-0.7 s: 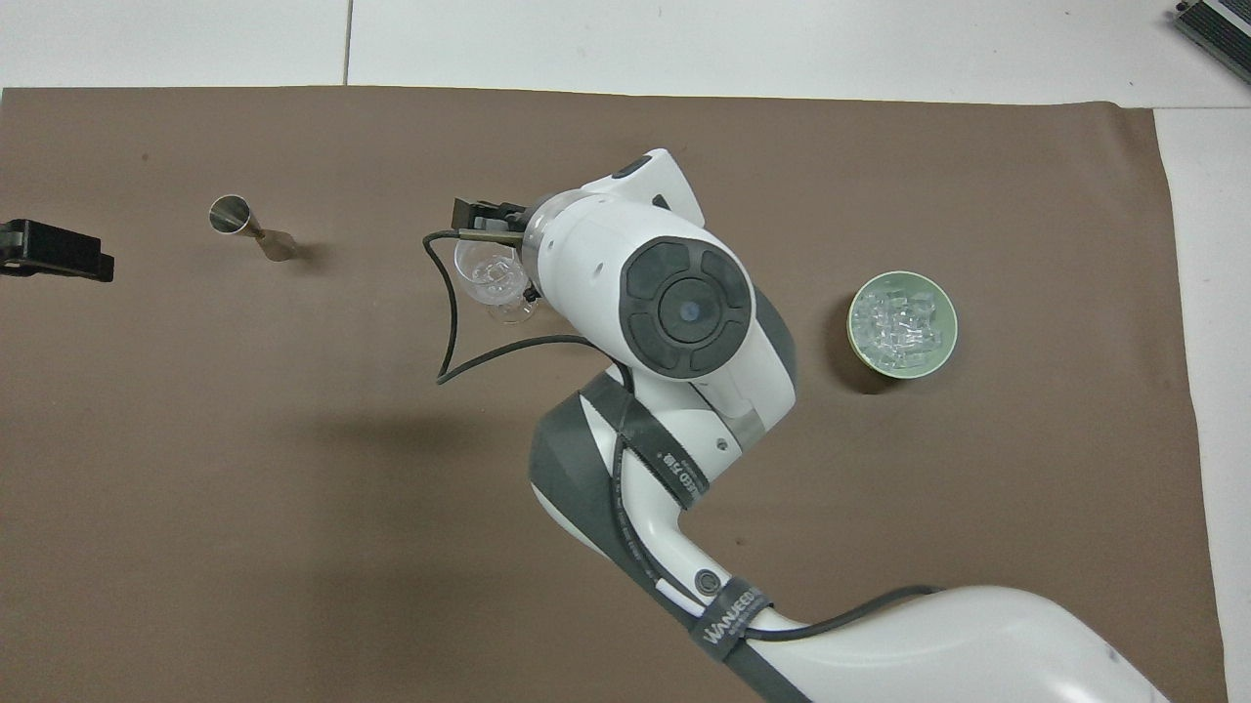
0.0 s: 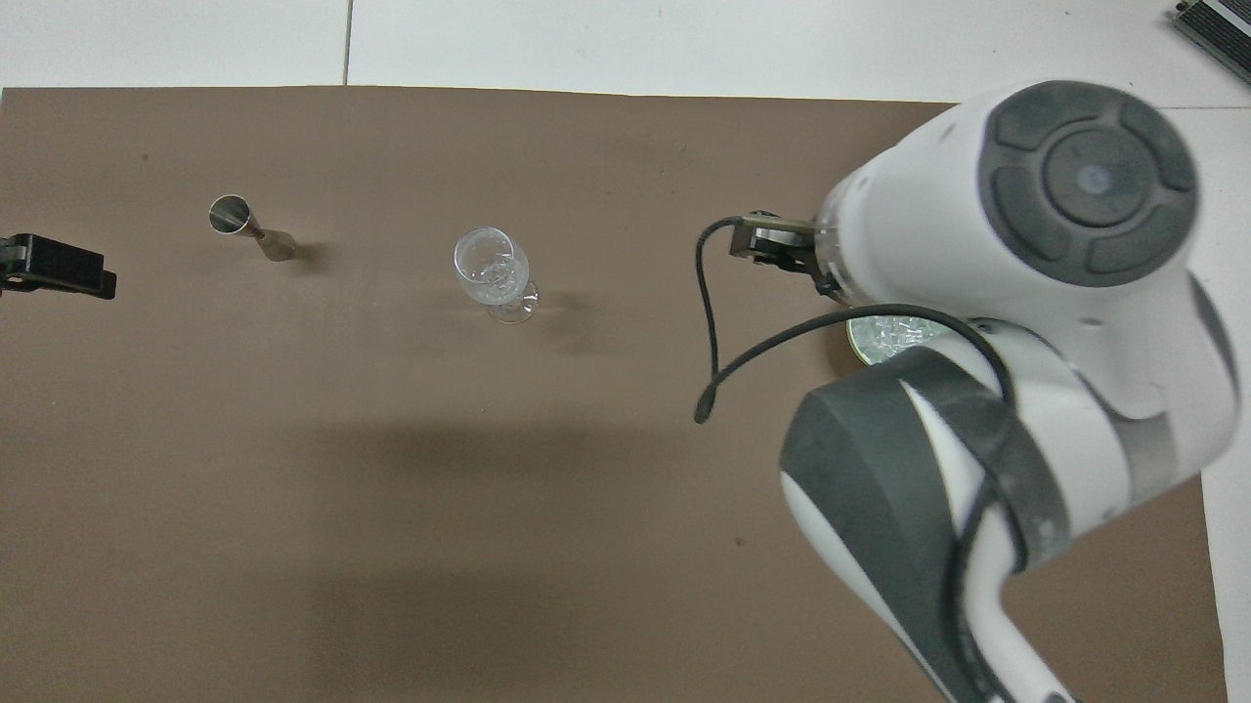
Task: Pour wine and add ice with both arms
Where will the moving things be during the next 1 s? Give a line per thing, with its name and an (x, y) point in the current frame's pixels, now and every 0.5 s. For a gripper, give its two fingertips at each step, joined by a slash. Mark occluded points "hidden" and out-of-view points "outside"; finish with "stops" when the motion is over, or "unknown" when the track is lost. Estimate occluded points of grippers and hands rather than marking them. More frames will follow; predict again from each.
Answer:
robot's right gripper: (867, 279)/(766, 257) (1141, 340)/(1019, 331) (1139, 353)/(1026, 340)

